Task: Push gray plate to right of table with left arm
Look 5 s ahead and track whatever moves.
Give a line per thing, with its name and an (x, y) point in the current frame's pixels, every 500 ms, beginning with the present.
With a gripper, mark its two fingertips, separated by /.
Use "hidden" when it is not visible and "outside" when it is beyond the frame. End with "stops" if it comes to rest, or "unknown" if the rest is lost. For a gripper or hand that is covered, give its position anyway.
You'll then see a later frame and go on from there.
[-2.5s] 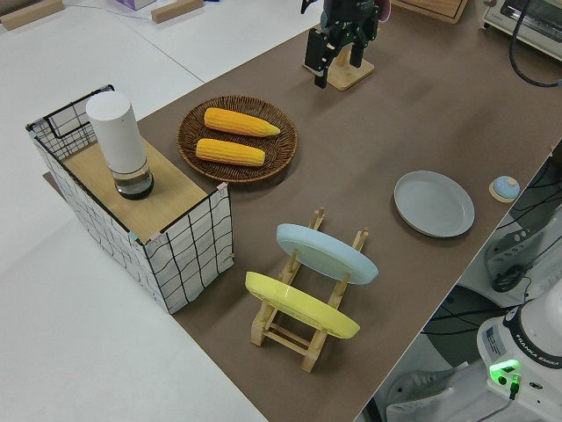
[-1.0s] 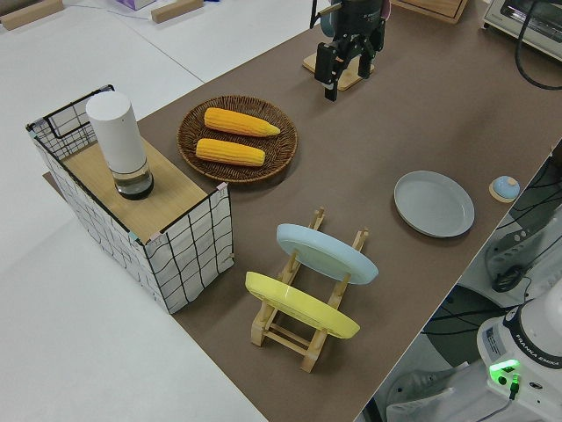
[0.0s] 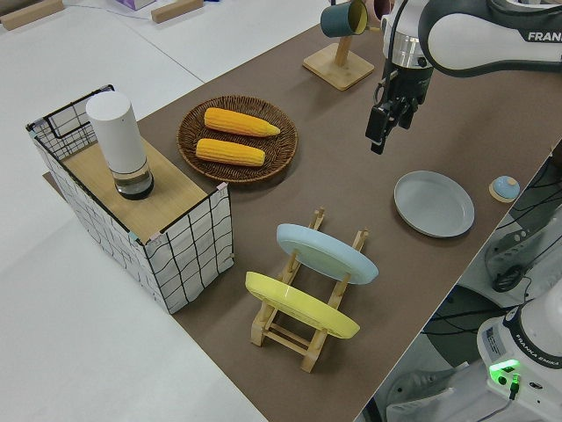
gray plate: (434, 204) (434, 204) (434, 204) (434, 204) (434, 204) (434, 204) (434, 204) (434, 204) (434, 195) (433, 184) (434, 173)
black robot gripper: (377, 152)/(404, 127) (387, 178)/(411, 155) (395, 202)/(416, 179) (384, 205)/(404, 184) (386, 206)/(405, 188) (387, 208)/(406, 193) (386, 211)/(406, 199) (385, 213)/(406, 205) (390, 206)/(406, 199) (398, 196)/(407, 191) (405, 186)/(409, 181)

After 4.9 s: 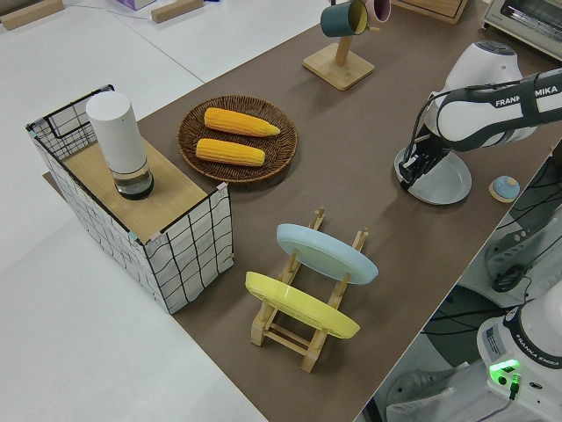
gray plate: (433, 175) (439, 162) (444, 149) (452, 137) (460, 125) (465, 117) (469, 111) (473, 107) (478, 102) (484, 94) (488, 90)
black robot gripper: (404, 187)/(407, 183) (412, 176)/(416, 171) (420, 164)/(424, 160) (430, 152)/(434, 148) (441, 140)/(443, 135) (447, 131)/(450, 127) (453, 126)/(455, 122) (458, 123)/(461, 118) (464, 119)/(466, 113) (471, 111)/(473, 106) (475, 106)/(477, 101)

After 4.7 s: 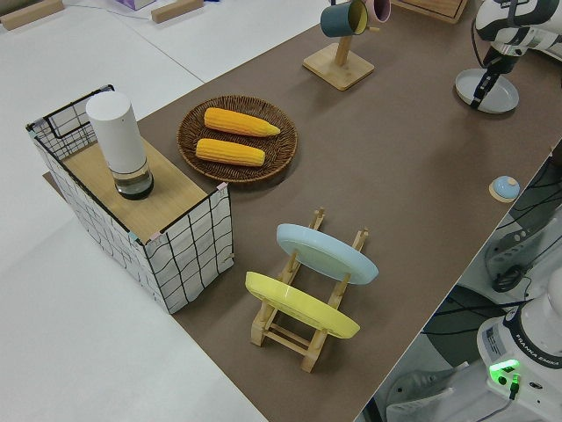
black robot gripper: (474, 107)/(477, 102) (475, 106)/(478, 101) (473, 107)/(480, 96) (470, 100)/(477, 87) (466, 89)/(473, 77) (461, 77)/(469, 66) (451, 61)/(461, 48) (426, 51)/(441, 37) (383, 47)/(406, 35) (365, 51)/(393, 36) (351, 55)/(383, 39)

